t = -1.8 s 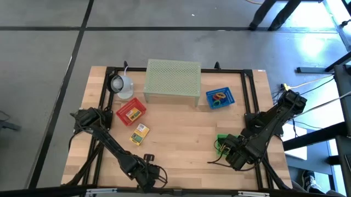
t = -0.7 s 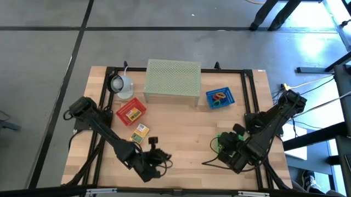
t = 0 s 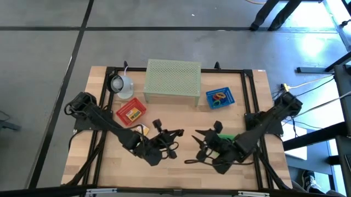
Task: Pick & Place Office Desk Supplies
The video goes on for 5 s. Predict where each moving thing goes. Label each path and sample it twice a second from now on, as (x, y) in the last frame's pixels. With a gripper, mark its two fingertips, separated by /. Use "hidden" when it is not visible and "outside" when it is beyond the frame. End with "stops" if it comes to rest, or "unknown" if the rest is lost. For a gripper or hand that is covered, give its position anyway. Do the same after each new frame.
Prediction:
robot's left gripper: (180, 131)/(180, 131) (182, 131)/(182, 131) (182, 131)/(182, 131) (182, 132)/(182, 132) (183, 135)/(183, 135) (183, 136)/(184, 139) (183, 138)/(184, 144) (183, 138)/(184, 144) (183, 138)/(184, 144) (183, 138)/(184, 144) (176, 145)/(177, 151)
robot's right gripper: (193, 135)/(196, 130) (187, 140)/(190, 133) (181, 142)/(185, 131) (180, 141)/(183, 133) (182, 137)/(182, 137) (183, 137)/(183, 137) (197, 137)/(197, 137) (223, 145)/(224, 145) (229, 144)/(229, 143) (227, 146)/(231, 141) (226, 145)/(231, 139)

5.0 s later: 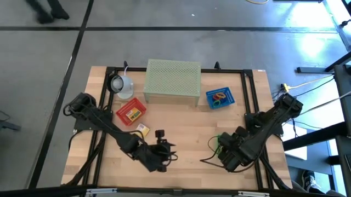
robot's left gripper: (176, 145)/(177, 151) (144, 147)/(146, 152) (129, 145)/(130, 149) (126, 140)/(128, 143) (132, 137)/(134, 140) (129, 135)/(132, 138) (130, 137)/(133, 141) (130, 139)/(133, 142) (131, 139)/(135, 142) (133, 139)/(135, 140) (136, 140)/(136, 140)
robot's right gripper: (226, 145)/(231, 139) (208, 137)/(212, 131) (192, 130)/(196, 124) (190, 126)/(194, 120) (190, 127)/(194, 121) stops

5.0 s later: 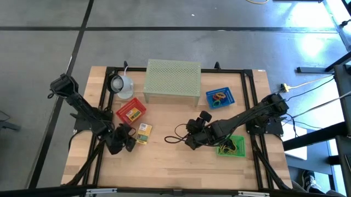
yellow crayon box: (144, 134) (147, 133) (150, 131) (154, 128) (156, 128) (156, 129) (155, 130) (155, 130) hidden hidden hidden
robot's left gripper: (136, 140)/(136, 140) (141, 143)/(141, 143) (144, 139)/(144, 139) (149, 135)/(149, 135) (152, 132)/(152, 132) (154, 131)/(154, 131) (154, 131)/(154, 131) (153, 135)/(154, 135) (152, 137)/(152, 141) (155, 136)/(154, 142) (157, 137)/(156, 144)
robot's right gripper: (188, 128)/(192, 122) (180, 131)/(182, 124) (165, 141)/(166, 132) (160, 145)/(161, 134) (157, 137)/(160, 127) (158, 132)/(160, 123) (159, 130)/(160, 124) (159, 131)/(159, 130) (165, 139)/(165, 137) (166, 142)/(166, 140) (163, 141)/(163, 140)

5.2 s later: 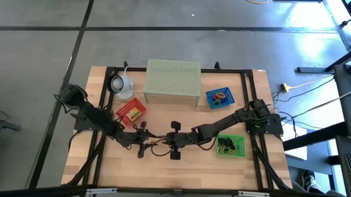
yellow crayon box: hidden hidden hidden (165, 125) (165, 120) (150, 114) (138, 104) (133, 105) stops
robot's left gripper: (158, 138)/(158, 144) (160, 144)/(160, 145) (160, 143)/(160, 144) (165, 127)/(165, 128) (167, 121)/(167, 122) (151, 109)/(152, 110) (141, 104)/(142, 105) (133, 102)/(134, 103) (140, 117)/(140, 118) (147, 113)/(148, 114) (132, 108)/(133, 109)
robot's right gripper: (163, 142)/(163, 140) (163, 143)/(163, 141) (168, 146)/(169, 140) (184, 136)/(185, 129) (188, 142)/(189, 136) (187, 142)/(189, 136) (187, 143)/(189, 138) (188, 143)/(189, 138) (186, 140)/(188, 135) stops

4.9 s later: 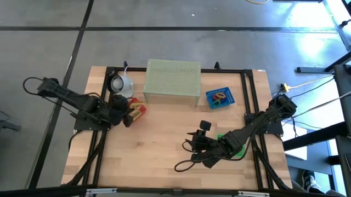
red plastic basket: (131, 112) (131, 112) (131, 112) (131, 112) (131, 111) (131, 110) (130, 109) (130, 108) (129, 108) (127, 106) (124, 105)
yellow crayon box: (133, 114) (133, 114) (133, 114) (133, 114) hidden hidden (131, 111) (130, 110) (129, 110) (126, 108) (124, 106)
robot's left gripper: (135, 108)/(136, 109) (128, 110)/(128, 110) (129, 112)/(130, 113) (130, 113)/(132, 114) (132, 114)/(134, 118) (130, 122)/(131, 127) (124, 120)/(124, 125) (123, 122)/(124, 126) (128, 122)/(127, 127) (127, 121)/(126, 126) (128, 118)/(127, 122)
robot's right gripper: (186, 138)/(187, 133) (186, 140)/(187, 134) (186, 140)/(187, 134) (186, 143)/(187, 137) (189, 156)/(189, 150) stops

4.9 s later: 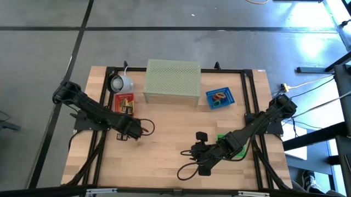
yellow crayon box: (129, 106) (129, 106) (130, 107) (135, 114) (151, 126) (167, 115) (163, 95) (159, 74) stops
red plastic basket: (124, 105) (124, 105) (125, 106) (131, 113) (148, 125) (166, 112) (160, 93) (154, 74) (152, 73) stops
yellow crayon box: (124, 106) (124, 106) (125, 107) (130, 114) (147, 126) (164, 112) (158, 94) (152, 75) (150, 74) stops
robot's left gripper: (128, 120)/(127, 124) (127, 116)/(127, 120) (127, 117)/(127, 119) (133, 124)/(133, 124) (144, 135)/(144, 135) (160, 126)/(160, 126) (164, 91)/(164, 91) (153, 85)/(153, 85) (153, 82)/(153, 84) (154, 81)/(154, 85) (161, 90)/(161, 93)

